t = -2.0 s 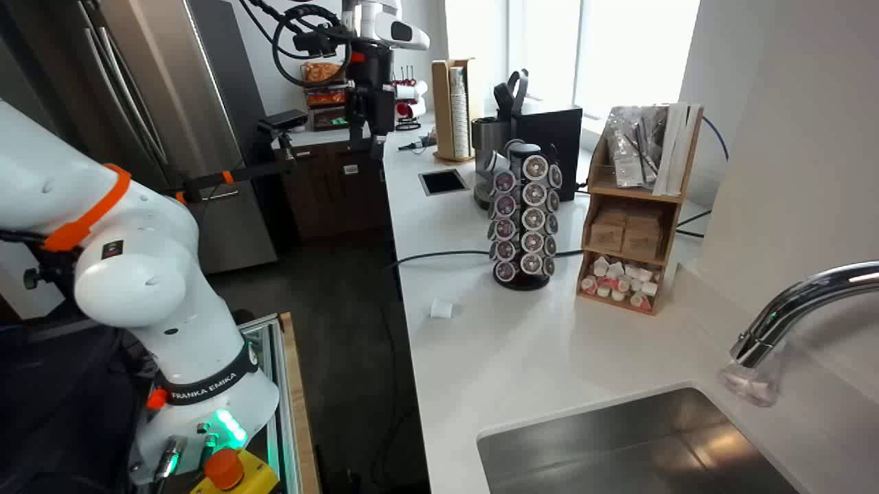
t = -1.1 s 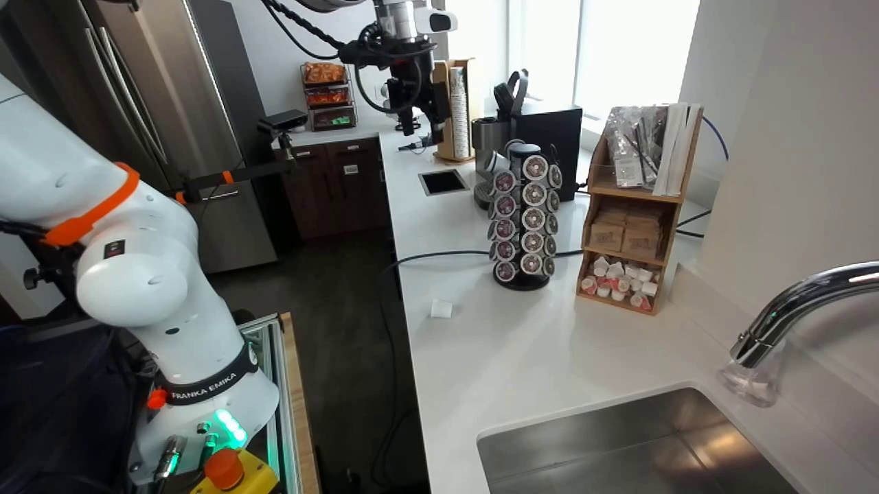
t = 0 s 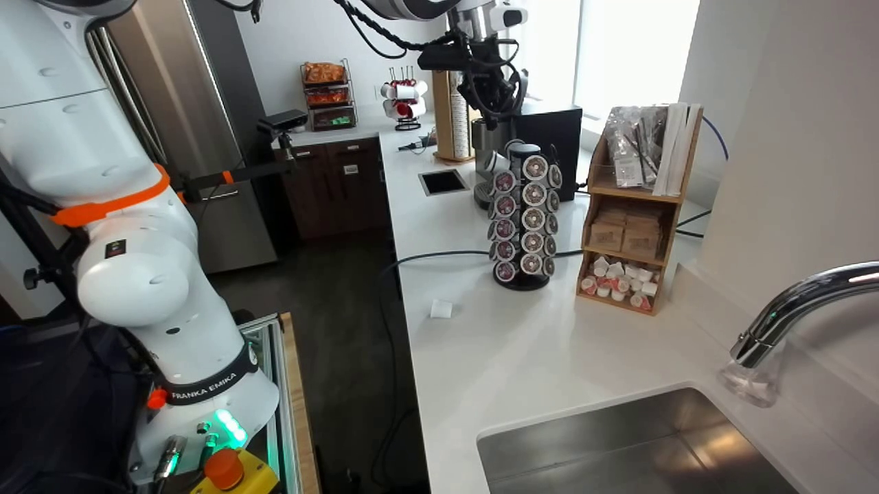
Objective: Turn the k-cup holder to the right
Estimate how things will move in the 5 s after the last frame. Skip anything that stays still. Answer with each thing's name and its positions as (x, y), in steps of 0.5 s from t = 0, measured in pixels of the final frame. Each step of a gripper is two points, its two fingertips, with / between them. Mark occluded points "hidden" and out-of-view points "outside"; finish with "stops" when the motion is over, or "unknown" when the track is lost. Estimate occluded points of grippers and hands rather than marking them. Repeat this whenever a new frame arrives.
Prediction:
gripper: (494, 130)/(493, 130) (509, 126)/(509, 126) (529, 137)/(529, 137) (534, 141)/(533, 141) (536, 145)/(535, 145) (537, 146)/(536, 146) (536, 146)/(535, 146) (533, 147)/(533, 147) (531, 148)/(530, 148) (527, 149)/(526, 149) (523, 150)/(523, 150)

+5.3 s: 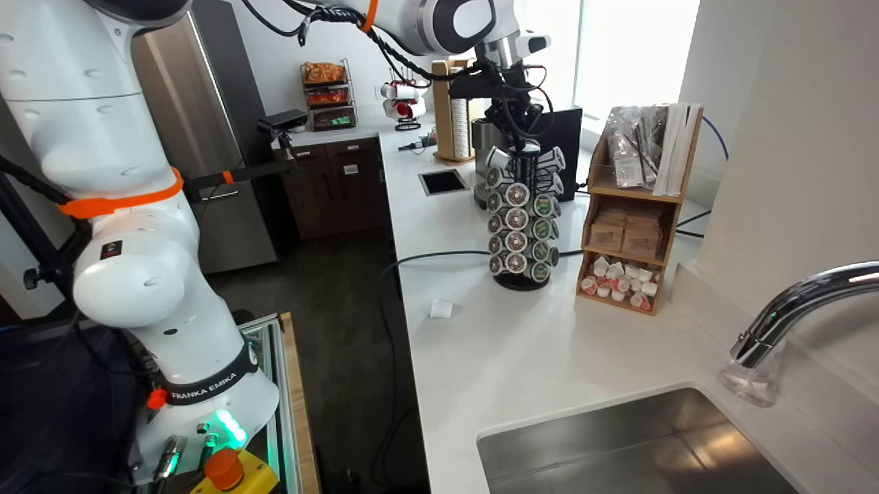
gripper: (522, 149)/(522, 149) (518, 149)/(518, 149) (516, 148)/(516, 148) (516, 148)/(516, 148) (516, 148)/(516, 148) (515, 148)/(515, 147) (515, 147)/(515, 147) (516, 141)/(515, 141) (516, 126)/(512, 125) (489, 111)/(467, 112) (456, 118)/(435, 116)

